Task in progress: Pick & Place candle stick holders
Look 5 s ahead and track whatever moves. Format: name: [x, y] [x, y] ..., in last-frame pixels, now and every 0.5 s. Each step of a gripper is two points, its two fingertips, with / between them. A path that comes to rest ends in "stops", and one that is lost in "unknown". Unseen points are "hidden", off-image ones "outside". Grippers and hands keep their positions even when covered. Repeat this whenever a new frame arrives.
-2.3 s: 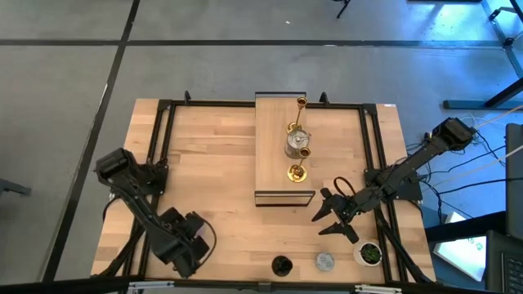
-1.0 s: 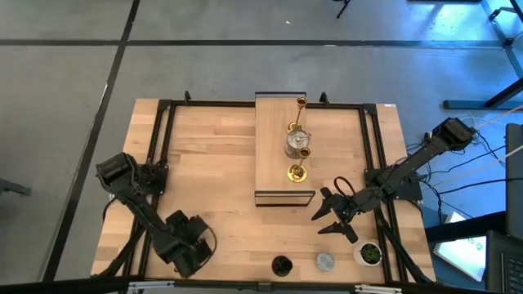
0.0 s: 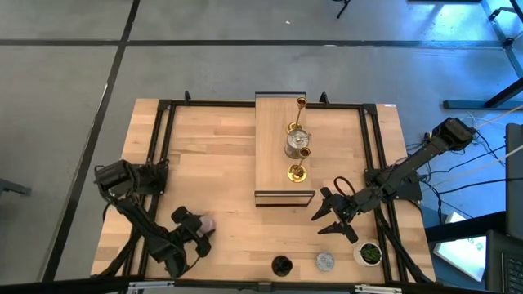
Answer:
pink candle jar: [204, 225] [212, 201] [225, 162] [248, 138] [265, 125] [270, 124] [270, 125] stops
robot's left gripper: [207, 217]/[215, 229] [212, 193]/[221, 207] [231, 152]/[236, 168] [256, 133]/[257, 148] [271, 121]/[272, 136] [273, 116]/[273, 130] [274, 121]/[274, 135] stops

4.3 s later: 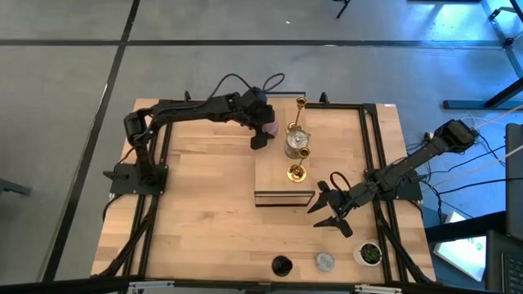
robot's left gripper: [273, 122]/[274, 137] [273, 121]/[273, 136] [273, 120]/[274, 136] [273, 120]/[273, 137] [271, 116]/[273, 136] [268, 117]/[269, 137] [270, 119]/[269, 139] [267, 102]/[269, 126] [259, 157]/[256, 179] [257, 208]/[247, 234] [258, 230]/[253, 258]
robot's right gripper: [313, 226]/[308, 213] [313, 226]/[308, 213] [313, 226]/[308, 213] [313, 226]/[308, 213] [314, 226]/[308, 213] [314, 226]/[308, 213] [314, 226]/[308, 213] [315, 229]/[309, 216] [318, 234]/[311, 221] [326, 245]/[317, 233] [328, 262]/[318, 249]

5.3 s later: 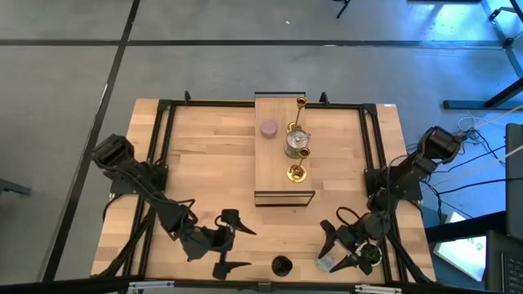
light grey candle jar: [324, 261] [324, 261] [324, 261] [324, 261] [324, 261] [324, 260] [323, 259] [323, 258] [323, 257] [318, 252] [313, 247]
robot's left gripper: [257, 234]/[252, 262] [249, 235]/[247, 263] [243, 236]/[242, 265] [241, 233]/[242, 262] [241, 233]/[242, 262] [242, 233]/[243, 262] [242, 231]/[245, 259] [242, 231]/[245, 259] [242, 231]/[245, 259] [241, 225]/[246, 252] [238, 221]/[246, 247]
robot's right gripper: [329, 271]/[318, 258] [326, 273]/[318, 258] [339, 279]/[333, 263] [335, 269]/[330, 254] [331, 269]/[326, 253] [330, 274]/[323, 250] [324, 271]/[319, 247] [321, 268]/[316, 245] [319, 266]/[315, 244] [314, 259]/[312, 242] [307, 255]/[305, 237]

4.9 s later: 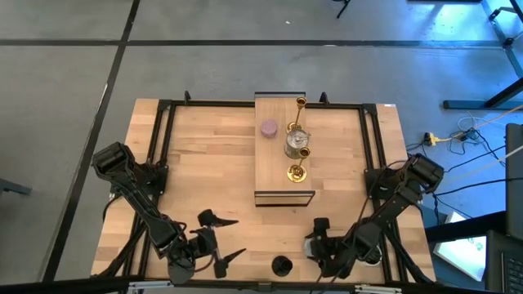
light grey candle jar: [314, 247] [309, 244] [305, 238] [298, 234] [293, 231] [288, 225] [285, 221] [284, 221] [285, 223] [283, 228] [267, 205]
robot's left gripper: [239, 222]/[246, 248] [236, 219]/[245, 243] [233, 215]/[243, 234] [245, 219]/[254, 237] [270, 218]/[274, 236] [274, 215]/[276, 236] [281, 208]/[283, 227] [288, 211]/[290, 231] [288, 215]/[289, 225] [285, 223]/[286, 231] [272, 208]/[273, 216]
robot's right gripper: [308, 256]/[306, 238] [303, 251]/[301, 233] [301, 244]/[299, 226] [293, 239]/[290, 222] [289, 237]/[286, 220] [283, 227]/[281, 209] [281, 227]/[278, 209] [280, 227]/[278, 209] [280, 226]/[278, 208] [281, 234]/[277, 214] [299, 246]/[291, 226]

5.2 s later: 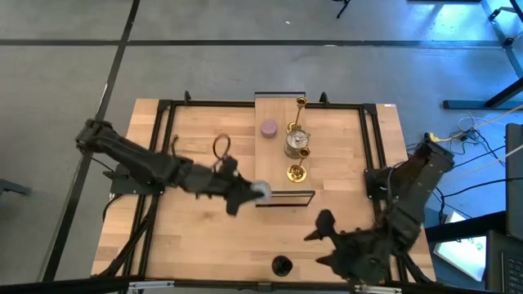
light grey candle jar: [260, 193] [263, 165] [263, 162] [262, 171] stops
robot's left gripper: [262, 189]/[264, 195] [262, 156]/[266, 158] [264, 160]/[268, 162] [260, 173]/[264, 175] [265, 176]/[269, 178] [265, 172]/[271, 174] [264, 170]/[270, 173] [262, 170]/[269, 172] [261, 164]/[269, 168] [262, 156]/[269, 161] [242, 160]/[246, 168]
robot's right gripper: [316, 260]/[305, 240] [327, 264]/[317, 244] [330, 261]/[321, 239] [329, 262]/[321, 240] [329, 262]/[320, 241] [329, 262]/[320, 241] [329, 263]/[320, 241] stops

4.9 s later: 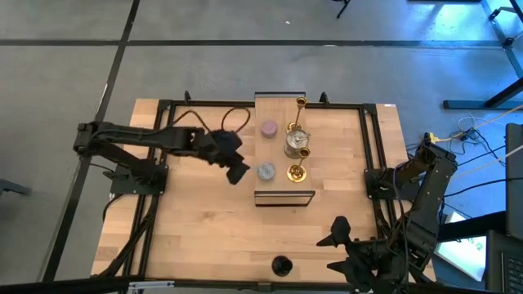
robot's left gripper: [245, 159]/[250, 168] [247, 178]/[247, 178] [240, 174]/[240, 174] [242, 172]/[242, 172] [239, 164]/[239, 164] [238, 160]/[238, 160] [240, 164]/[240, 164] [251, 176]/[251, 176] [255, 175]/[255, 175] [258, 174]/[258, 174] [261, 172]/[261, 172]
robot's right gripper: [327, 265]/[317, 244] [330, 277]/[317, 258] [321, 236]/[312, 212] [321, 203]/[317, 180] [321, 210]/[315, 187] [319, 181]/[321, 166] [324, 174]/[324, 174] stops

